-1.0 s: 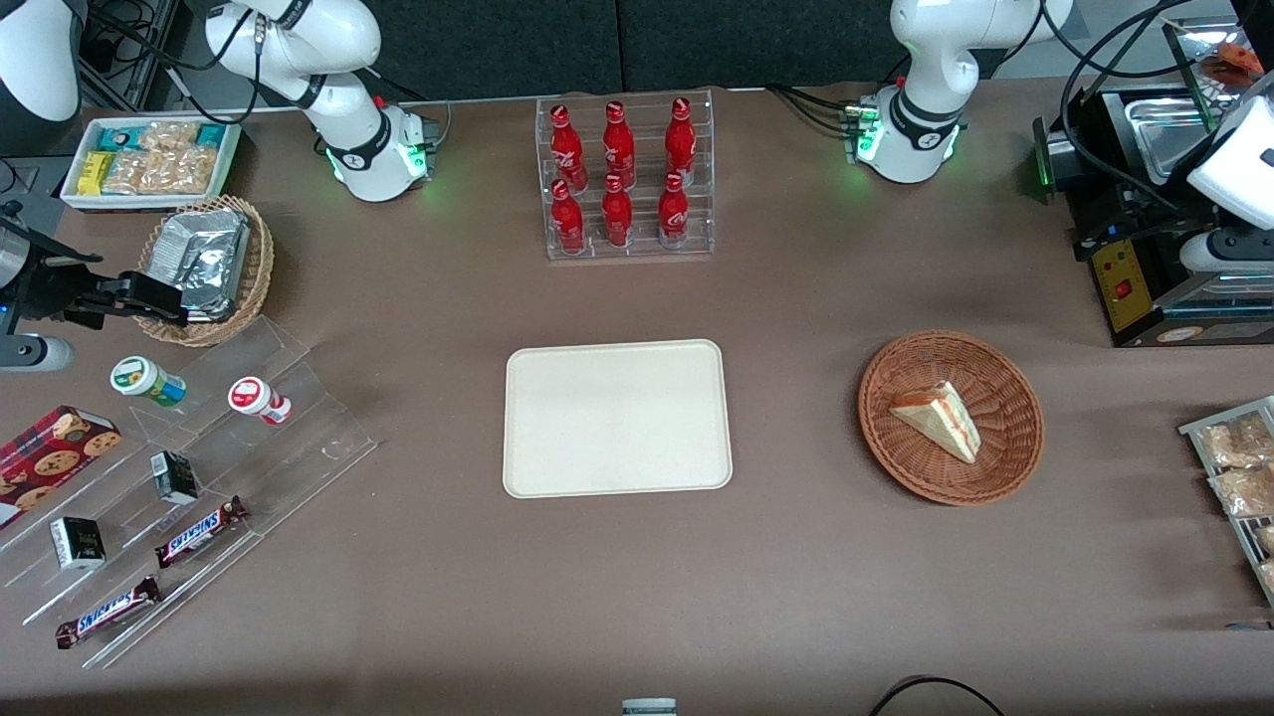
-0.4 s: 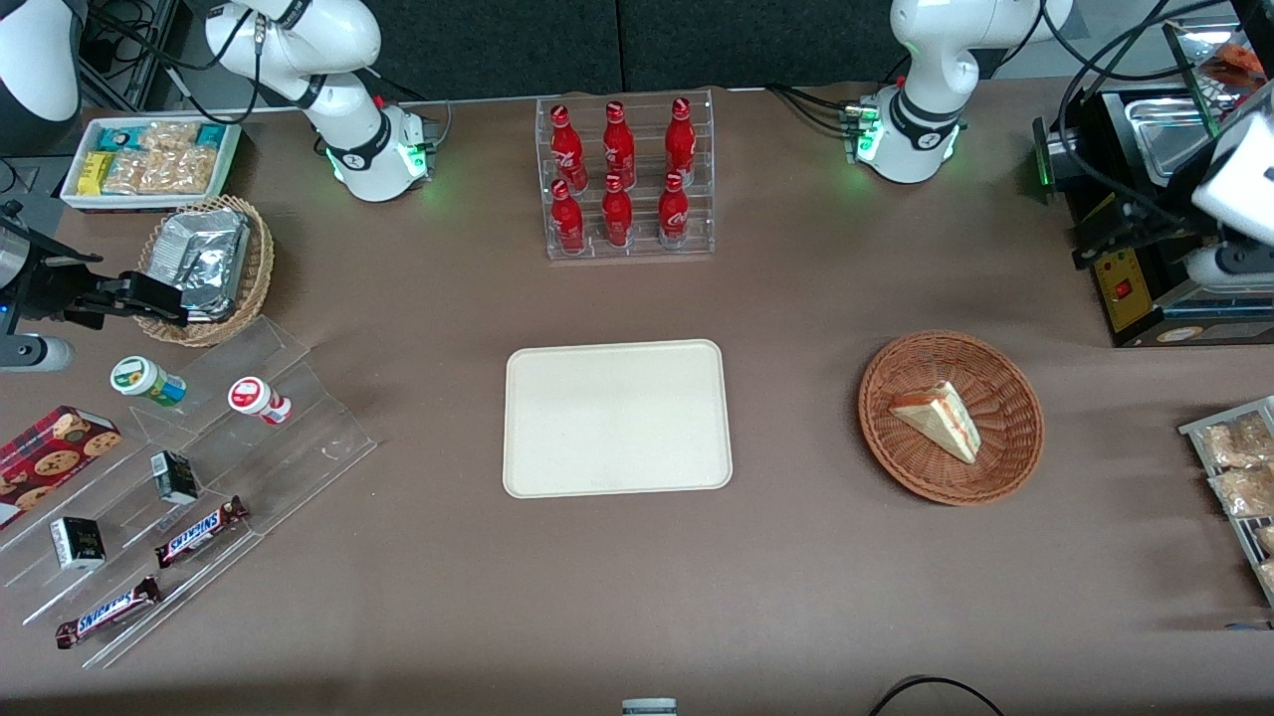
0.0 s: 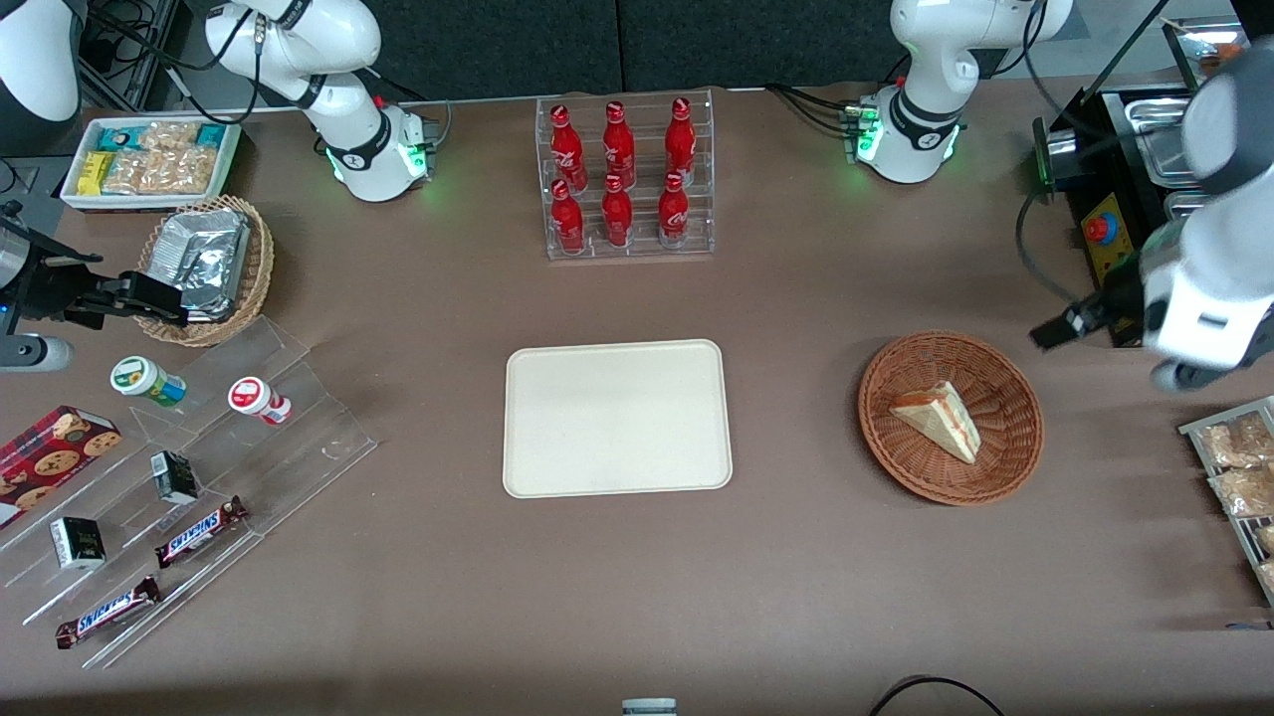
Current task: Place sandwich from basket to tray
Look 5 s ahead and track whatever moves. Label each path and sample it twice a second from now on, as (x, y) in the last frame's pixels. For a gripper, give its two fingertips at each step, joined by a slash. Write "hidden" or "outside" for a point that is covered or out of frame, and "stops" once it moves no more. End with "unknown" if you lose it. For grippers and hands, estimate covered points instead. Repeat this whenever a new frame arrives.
triangular sandwich: (940, 420) (940, 420) (940, 420) (940, 420) (940, 420) (940, 420) (946, 423) (892, 416) (778, 410) (667, 413) (630, 405)
gripper: (1037, 340)/(1099, 305) (980, 430)/(1022, 383) (952, 442)/(989, 396) (937, 446)/(969, 400) (925, 440)/(953, 396) (925, 430)/(941, 405) (945, 420)/(952, 410) (887, 404)/(895, 396) (751, 392)/(761, 386) (642, 405)/(652, 402) (623, 391)/(632, 389)

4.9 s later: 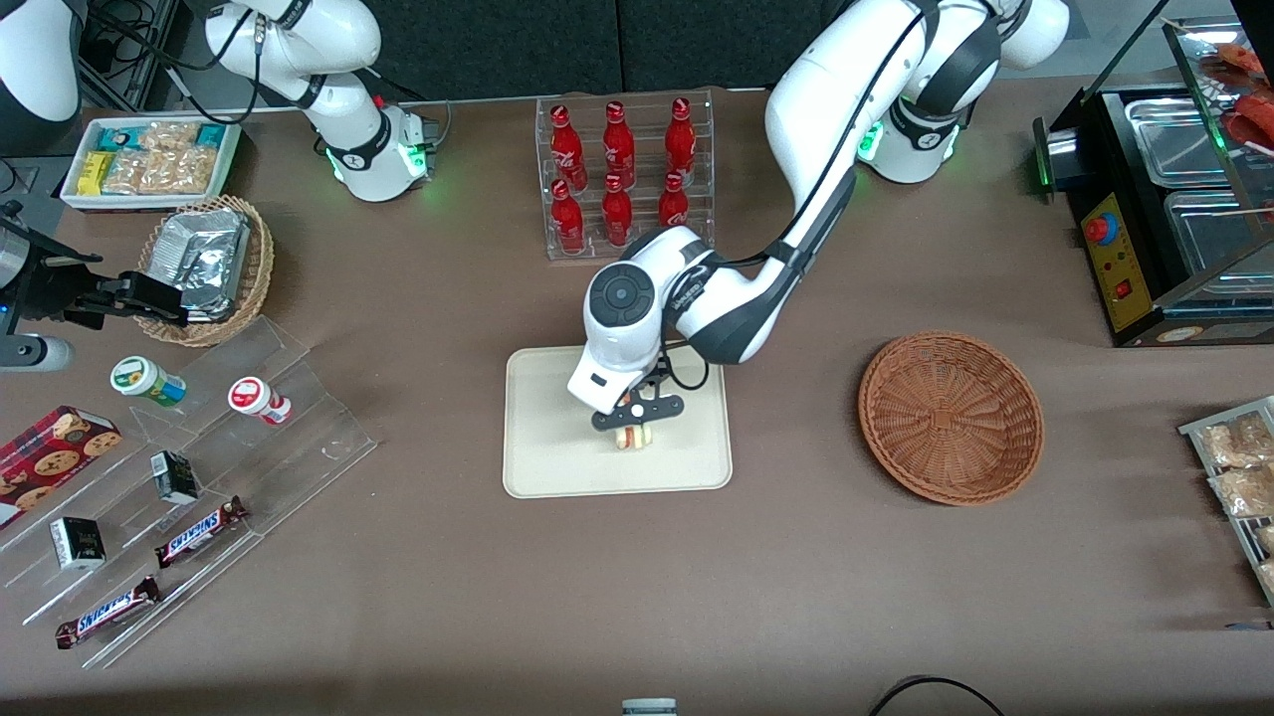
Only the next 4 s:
gripper: (623, 393)/(633, 391) (622, 384)/(631, 384) (609, 387)/(641, 385) (647, 404)/(707, 394) (800, 396)/(864, 390) (964, 385)/(1030, 380) (1020, 336)/(1093, 332) (1042, 301)/(1120, 298) (1064, 288)/(1146, 285)

